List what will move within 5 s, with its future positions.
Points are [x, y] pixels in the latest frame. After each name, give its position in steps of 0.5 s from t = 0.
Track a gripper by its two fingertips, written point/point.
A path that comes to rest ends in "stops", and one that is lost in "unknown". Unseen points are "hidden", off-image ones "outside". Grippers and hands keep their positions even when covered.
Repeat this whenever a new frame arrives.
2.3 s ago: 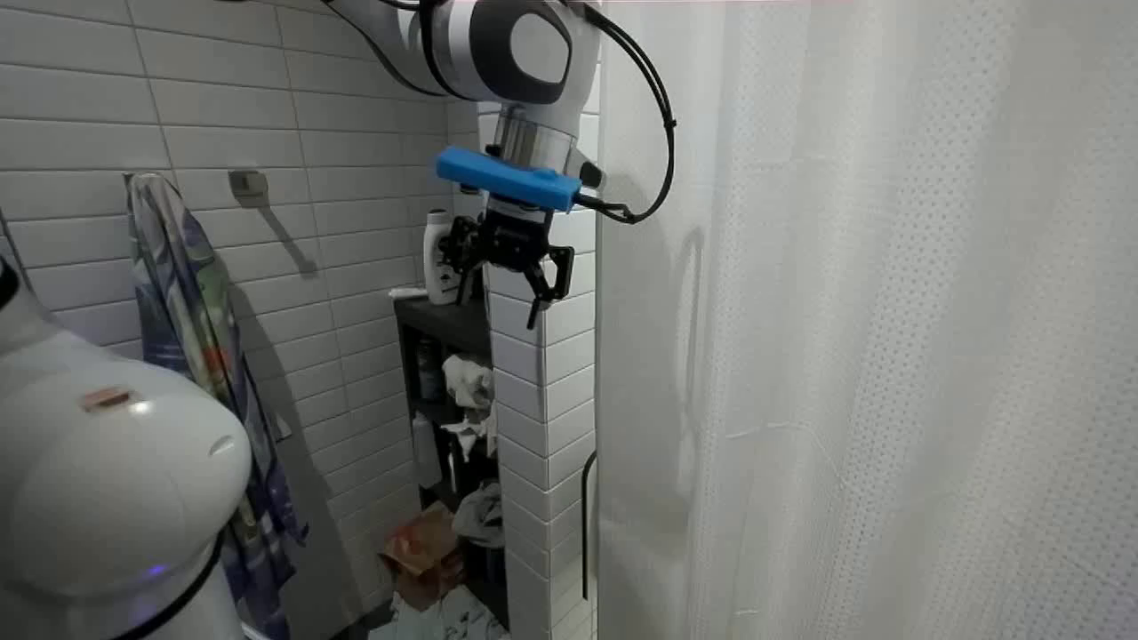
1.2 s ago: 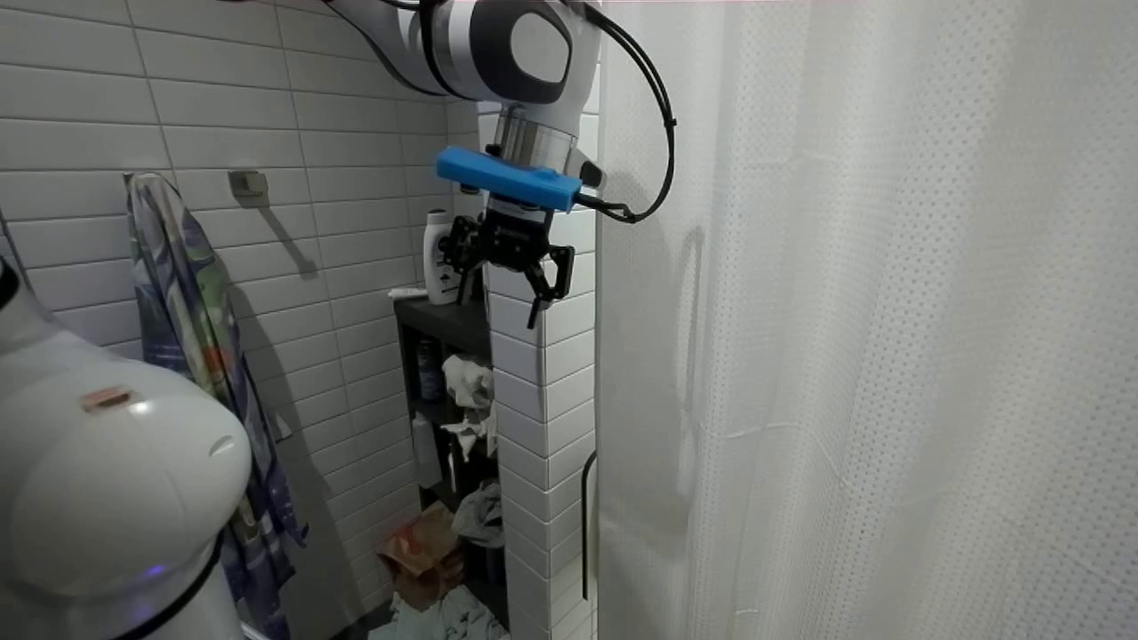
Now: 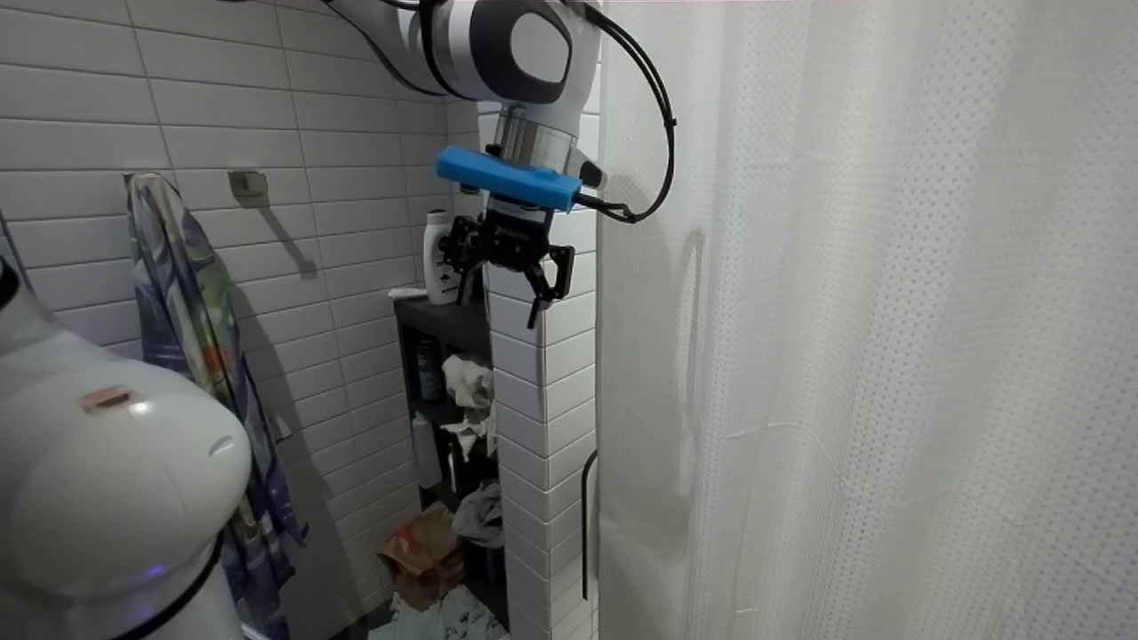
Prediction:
gripper: [531, 325]/[466, 305] [489, 331]/[425, 312] [432, 328]/[365, 318] [379, 318]/[316, 323] [373, 298]/[315, 307] [442, 292]/[391, 296] [434, 294]/[384, 296] [407, 268]/[358, 271] [408, 270]/[360, 273] [405, 265]/[357, 269] [381, 251]/[333, 262]

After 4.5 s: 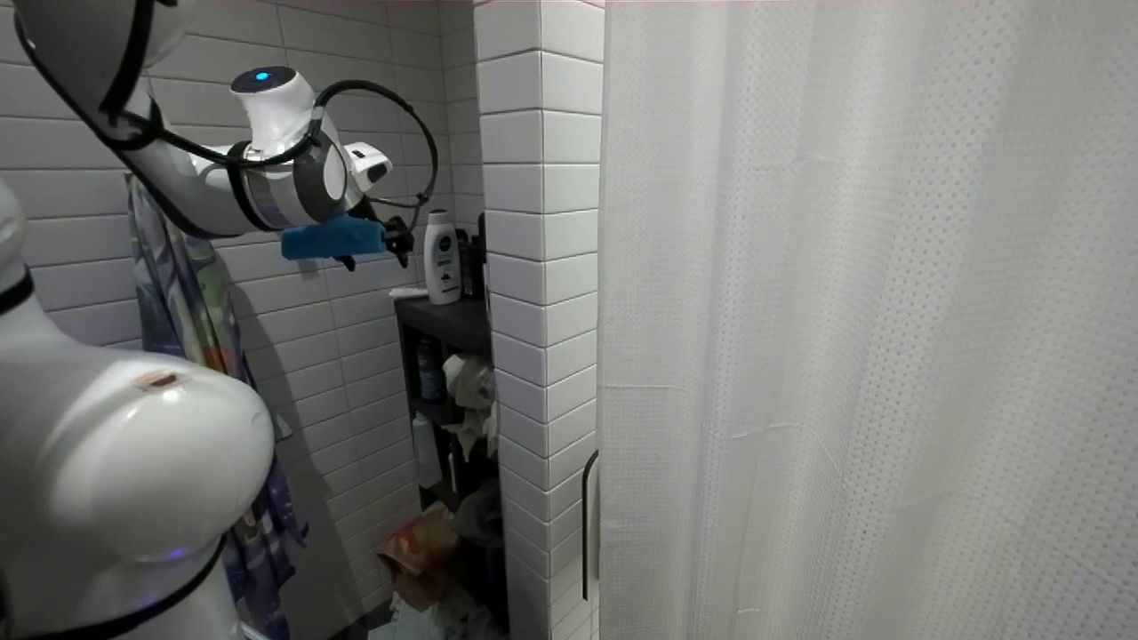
gripper: [404, 264]/[356, 268] [378, 250]/[330, 261] [370, 233]/[324, 248] [372, 232]/[326, 248] [372, 232]/[326, 248] [363, 227]/[318, 240] [385, 223]/[345, 238] [410, 236]/[377, 254] [421, 250]/[391, 267] stops

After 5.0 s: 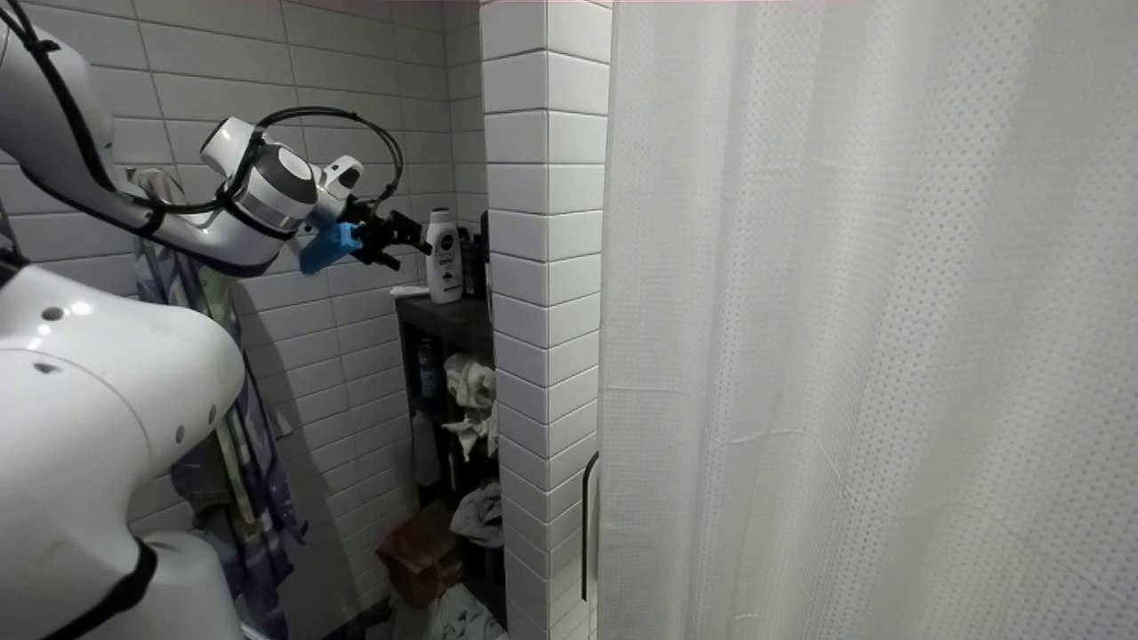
gripper: [429, 251]/[399, 267] [429, 251]/[399, 266] [427, 251]/[398, 265] [429, 258]/[403, 272] [460, 279]/[438, 288] [454, 282]/[435, 287] [467, 282]/[450, 287] [480, 276]/[463, 278] [492, 270]/[475, 270] stops

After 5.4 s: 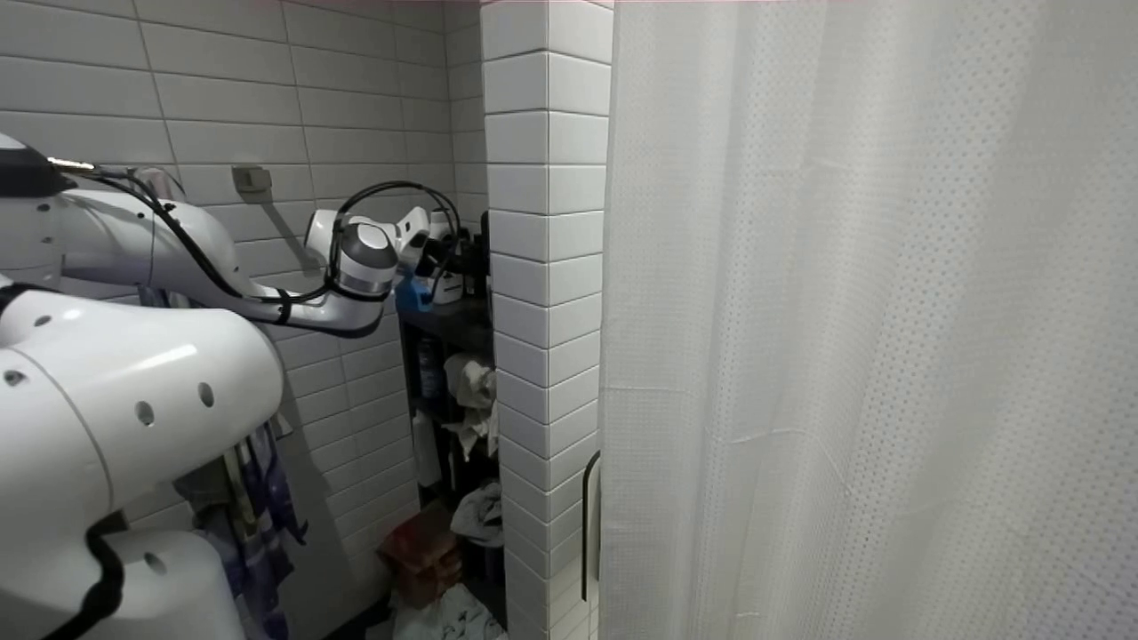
black and green tube: [485, 270] [485, 270] [485, 270] [485, 270] [485, 270] [486, 270] [484, 270] [474, 269] [459, 264] [426, 259] [403, 266]
gripper: [499, 273]/[480, 272] [499, 272]/[480, 272] [498, 273]/[479, 273] [503, 275]/[484, 276] [503, 276]/[492, 276] [499, 276]/[496, 276] [498, 275]/[496, 276] [486, 262]/[484, 262] [463, 256]/[461, 257] [430, 249]/[428, 250] [405, 262]/[403, 264]

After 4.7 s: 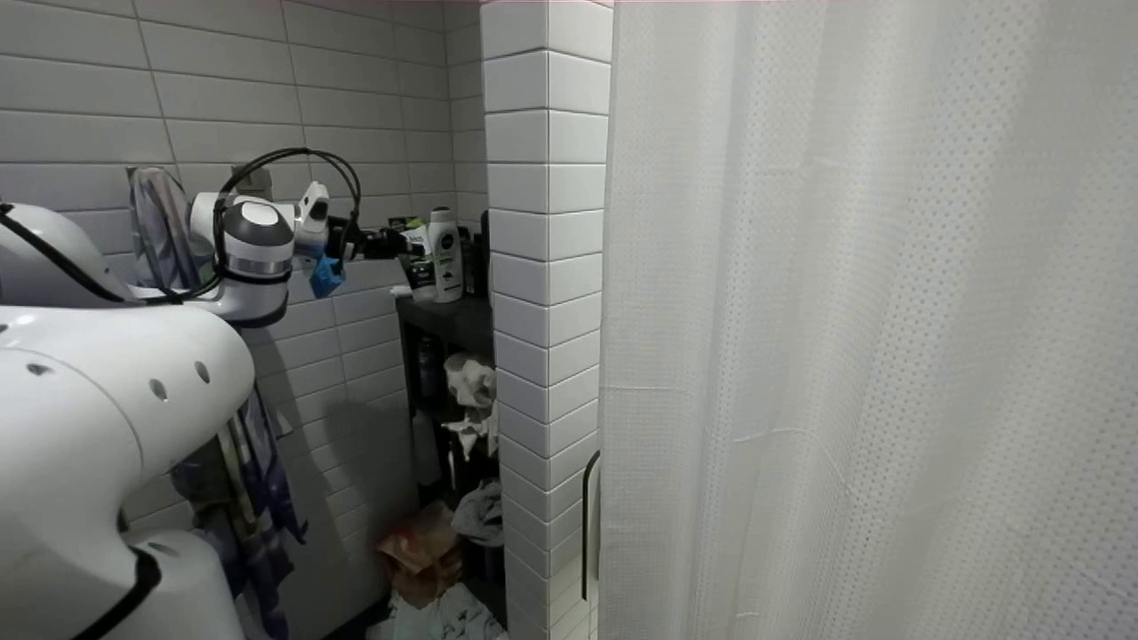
black and green tube: [414, 260] [398, 270] [387, 284] [383, 300] [385, 318] [387, 335] [366, 340] [369, 344] [374, 347] [374, 355] [378, 359]
gripper: [421, 252]/[419, 254] [402, 264]/[400, 266] [395, 278]/[393, 280] [379, 296]/[376, 297] [381, 320]/[379, 321] [395, 335]/[392, 336] [373, 336]/[369, 337] [371, 341]/[367, 342] [383, 343]/[380, 344] [380, 351]/[376, 352] [388, 358]/[384, 359]

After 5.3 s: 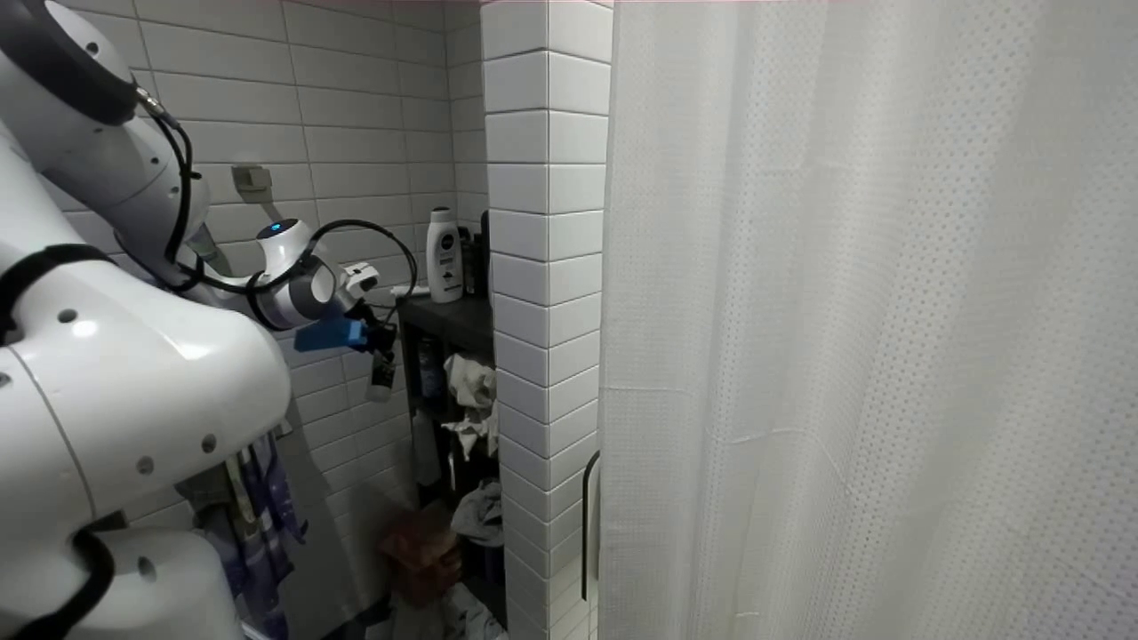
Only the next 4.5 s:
black and green tube: [382, 361] [376, 366] [378, 376] [393, 367] [395, 363] [384, 367] [381, 365] [392, 330] [409, 276] [381, 321]
gripper: [391, 359]/[387, 360] [383, 364]/[379, 365] [386, 376]/[382, 377] [397, 366]/[392, 367] [406, 359]/[402, 360] [389, 368]/[385, 369] [383, 375]/[379, 376] [415, 296]/[411, 296] [417, 271]/[413, 272] [388, 322]/[384, 323]

